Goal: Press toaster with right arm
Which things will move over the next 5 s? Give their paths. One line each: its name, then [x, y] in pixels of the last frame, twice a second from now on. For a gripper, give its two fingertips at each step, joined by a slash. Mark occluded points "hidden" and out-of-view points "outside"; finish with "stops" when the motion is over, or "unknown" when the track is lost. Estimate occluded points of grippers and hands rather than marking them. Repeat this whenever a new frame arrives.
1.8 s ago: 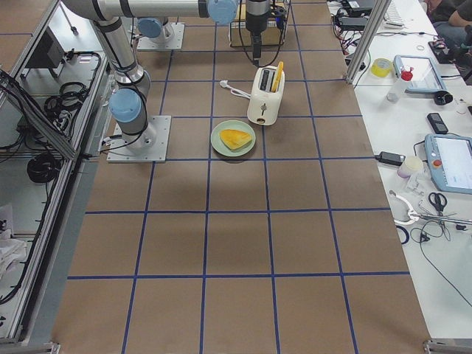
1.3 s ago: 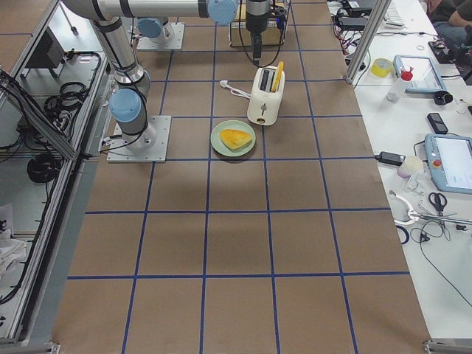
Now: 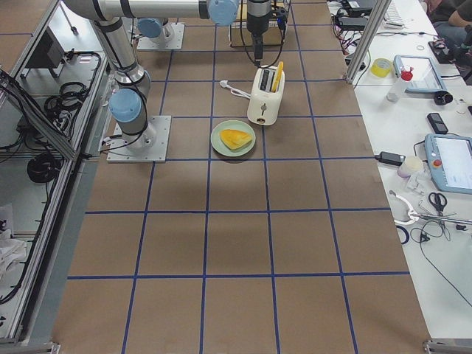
robot's right gripper: [255, 51]/[257, 65] [260, 59]/[264, 75] [266, 74]/[270, 92] [272, 85]/[271, 95] [273, 92]/[273, 92] [276, 99]/[276, 99] [271, 102]/[271, 102] [270, 100]/[270, 100] [268, 103]/[268, 103] [268, 104]/[268, 104] [268, 108]/[268, 109]

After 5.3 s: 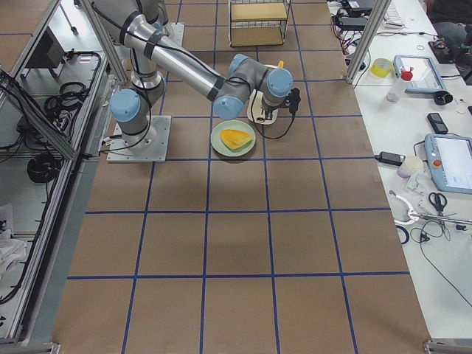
robot's right gripper: [268, 109]/[268, 110] [264, 106]/[264, 106] [264, 103]/[264, 103] [261, 106]/[261, 106] [260, 109]/[260, 109] [260, 112]/[260, 112] [260, 112]/[260, 113] [263, 111]/[263, 111] [268, 103]/[268, 103] [266, 90]/[266, 94] [268, 64]/[266, 81]

